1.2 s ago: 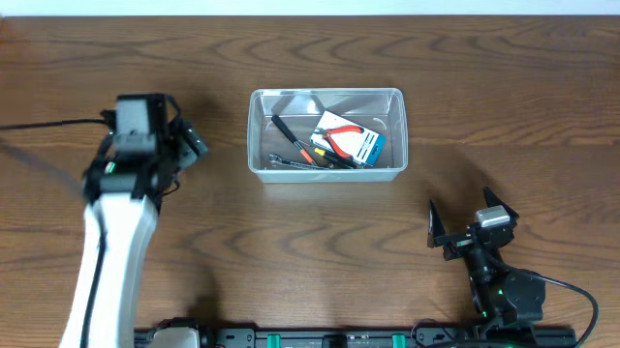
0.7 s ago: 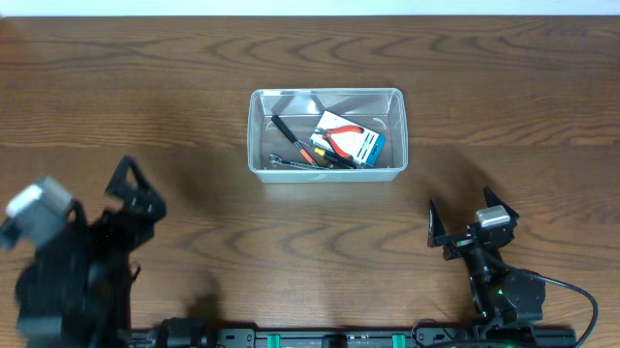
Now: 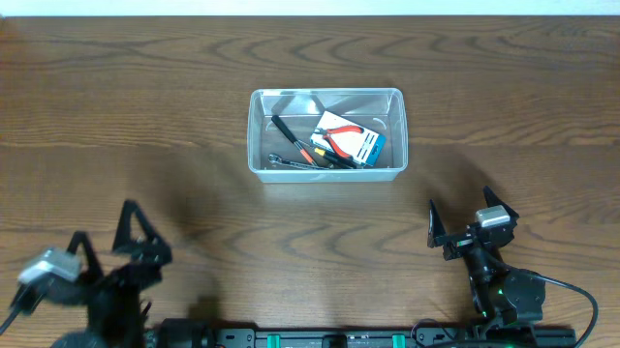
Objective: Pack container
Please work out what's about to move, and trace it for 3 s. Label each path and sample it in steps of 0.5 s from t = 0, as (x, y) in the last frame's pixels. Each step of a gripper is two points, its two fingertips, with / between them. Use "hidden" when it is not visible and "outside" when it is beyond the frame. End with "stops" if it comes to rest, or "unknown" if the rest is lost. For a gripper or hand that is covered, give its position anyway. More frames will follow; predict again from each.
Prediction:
robot's left gripper: (89, 226)/(136, 200) (135, 207)/(175, 185) (143, 212)/(181, 190) (141, 210)/(190, 195) (149, 207)/(200, 197) stops

